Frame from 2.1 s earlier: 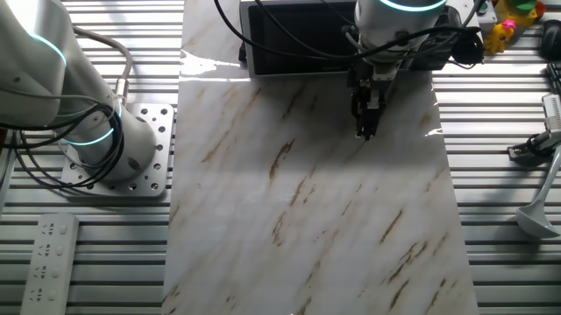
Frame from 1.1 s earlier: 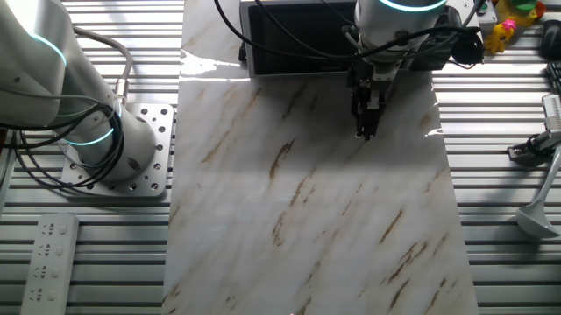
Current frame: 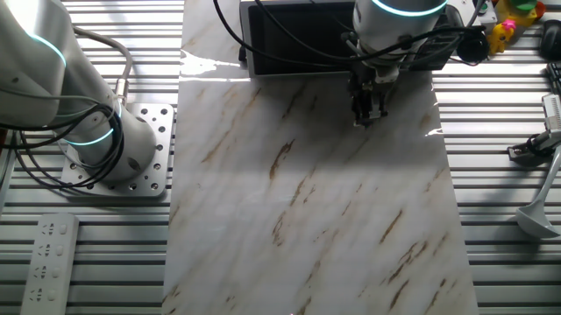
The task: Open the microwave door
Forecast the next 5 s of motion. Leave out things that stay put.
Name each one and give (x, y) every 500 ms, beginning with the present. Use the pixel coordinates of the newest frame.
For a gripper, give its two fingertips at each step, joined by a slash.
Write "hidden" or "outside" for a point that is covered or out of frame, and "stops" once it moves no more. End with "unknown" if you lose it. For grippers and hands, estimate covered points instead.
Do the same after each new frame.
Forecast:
gripper: (355, 103)/(359, 122) (357, 112)/(357, 113) (357, 113)/(357, 113) (357, 113)/(357, 113) (357, 113)/(357, 113) (358, 111)/(358, 111) (357, 108)/(357, 108) (368, 105)/(368, 105) (382, 101)/(382, 101) (385, 96)/(387, 104) (392, 96)/(394, 105)

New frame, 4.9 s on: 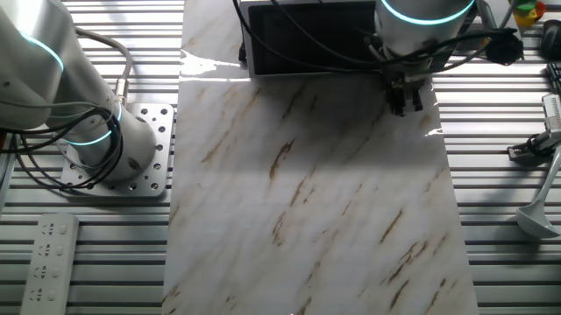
gripper: (392, 96)/(394, 105) (397, 101)/(399, 110) (399, 101)/(402, 110) (404, 96)/(406, 105) (402, 85)/(404, 98) (400, 78)/(403, 96) (400, 79)/(403, 96) (399, 81)/(401, 94) (399, 84)/(402, 92) (401, 83)/(403, 92) (399, 73)/(403, 91)

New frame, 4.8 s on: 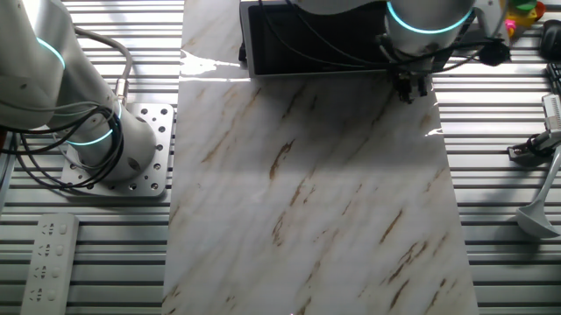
gripper: (399, 78)/(401, 89) (400, 68)/(403, 86) (400, 62)/(402, 80) (400, 59)/(402, 77) (399, 60)/(402, 77) (399, 59)/(402, 77) stops

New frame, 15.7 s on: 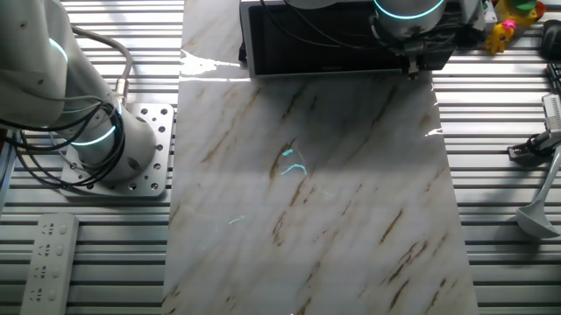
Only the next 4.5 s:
black microwave door with silver frame: (327, 38) (328, 41) (328, 43) (329, 47) (329, 50) stops
gripper: (407, 51)/(410, 68) (407, 53)/(411, 70) (407, 61)/(412, 78) (406, 71)/(411, 88) (405, 75)/(410, 93) (404, 81)/(407, 91) stops

